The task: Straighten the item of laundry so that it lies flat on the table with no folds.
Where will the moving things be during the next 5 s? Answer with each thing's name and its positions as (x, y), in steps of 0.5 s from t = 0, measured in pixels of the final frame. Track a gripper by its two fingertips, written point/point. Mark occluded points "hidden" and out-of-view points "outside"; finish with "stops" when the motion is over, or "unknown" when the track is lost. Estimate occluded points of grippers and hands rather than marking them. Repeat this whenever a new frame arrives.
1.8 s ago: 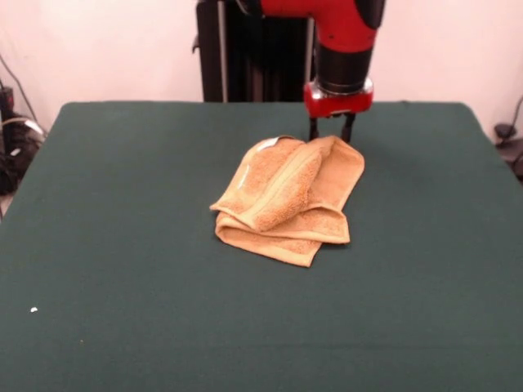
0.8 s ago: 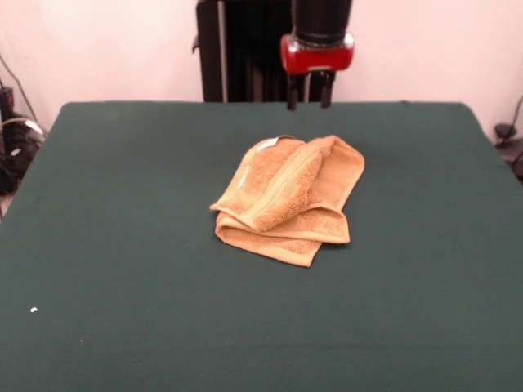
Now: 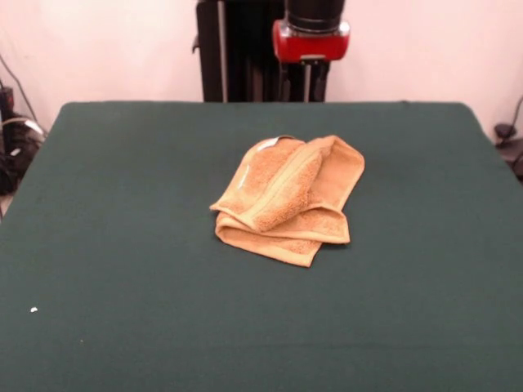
orange towel: (289, 198) (289, 198) (289, 198) (289, 198) (290, 198) (291, 199) (292, 199) (292, 199) (291, 198) (288, 194) (288, 186)
gripper: (316, 100)/(290, 100) (322, 123)/(295, 123) (332, 144)/(304, 144) (332, 159)/(303, 159) (330, 176)/(302, 177) (327, 182)/(301, 183) (305, 184)/(305, 184) (305, 184)/(305, 184) (305, 178)/(305, 178) (297, 157)/(297, 157) (290, 135)/(290, 135)

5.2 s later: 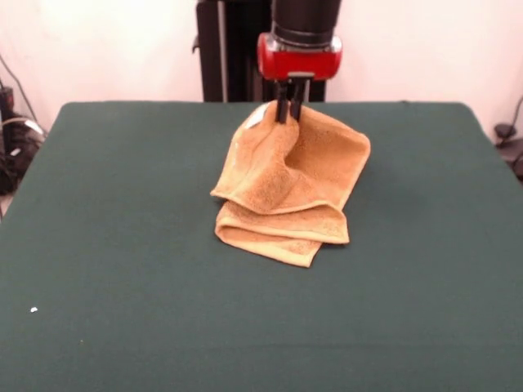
orange towel: (288, 182) (290, 167) (285, 129) (293, 91) (294, 59) (252, 63) (211, 94) (219, 98) (234, 100) (249, 99) (274, 101)
gripper: (289, 123)/(289, 123) (281, 93)/(281, 93) (279, 57)/(279, 57) (293, 9)/(293, 9) outside outside (181, 9)/(181, 9) (194, 35)/(194, 35) (222, 49)/(222, 49) (248, 37)/(248, 37) (294, 22)/(294, 22)

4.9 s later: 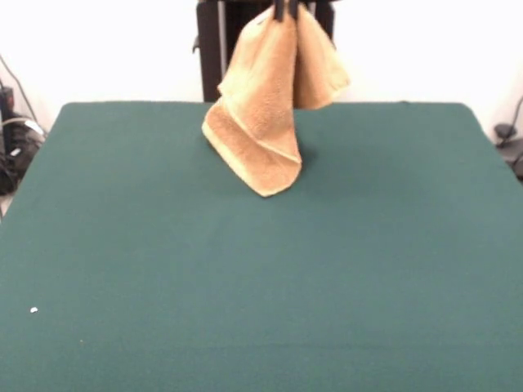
orange towel: (270, 98) (293, 112) (309, 127) (315, 133) (337, 131) (366, 129) (382, 129) stops
gripper: (284, 23)/(284, 23) (322, 27)/(322, 27) (355, 86)/(355, 86) (372, 111)/(372, 111) (407, 108)/(407, 108) (450, 99)/(450, 99) (455, 101)/(448, 101) (453, 105)/(428, 102) (432, 105)/(407, 103) (377, 77)/(350, 73) (328, 60)/(304, 54)

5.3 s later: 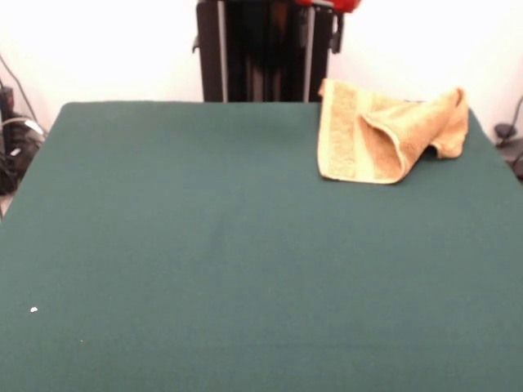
gripper: (331, 54)/(308, 48) (332, 56)/(311, 50) (340, 71)/(320, 64) (359, 73)/(339, 68) (378, 78)/(358, 72) (391, 88)/(371, 82) (406, 101)/(384, 95) (414, 122)/(391, 115) (409, 144)/(384, 137) (404, 166)/(379, 159) (404, 169)/(379, 162)

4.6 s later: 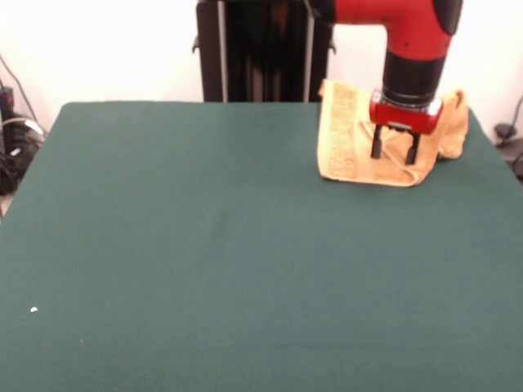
orange towel: (387, 134) (387, 134) (390, 134) (394, 135) (397, 135) (397, 129) (409, 115) (424, 101) (434, 95) (448, 82) (462, 43)
gripper: (404, 169)/(379, 162) (404, 169)/(379, 162) (405, 168)/(380, 161) (407, 165)/(406, 165) (413, 166)/(412, 166) (414, 152)/(413, 152) (433, 98)/(433, 98) (457, 63)/(457, 63) (478, 39)/(478, 39) (491, 18)/(491, 18) outside

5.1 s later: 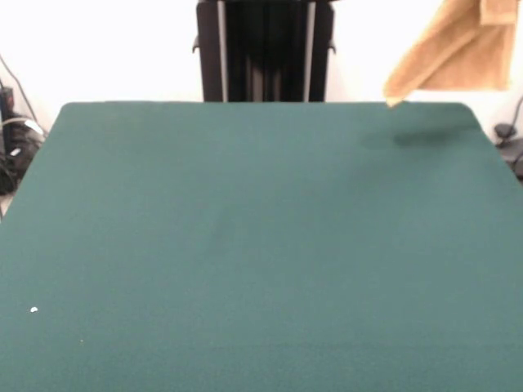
orange towel: (465, 28) (477, 15) (484, 36) (467, 85) (434, 129) (407, 151) (389, 158) (357, 147) (335, 160) (327, 171) (324, 173)
gripper: outside outside outside outside (486, 42)/(486, 42) (461, 67)/(461, 67) (435, 59)/(434, 59) (390, 45)/(389, 45) (362, 61)/(361, 61) (363, 88)/(363, 88) (376, 110)/(376, 110)

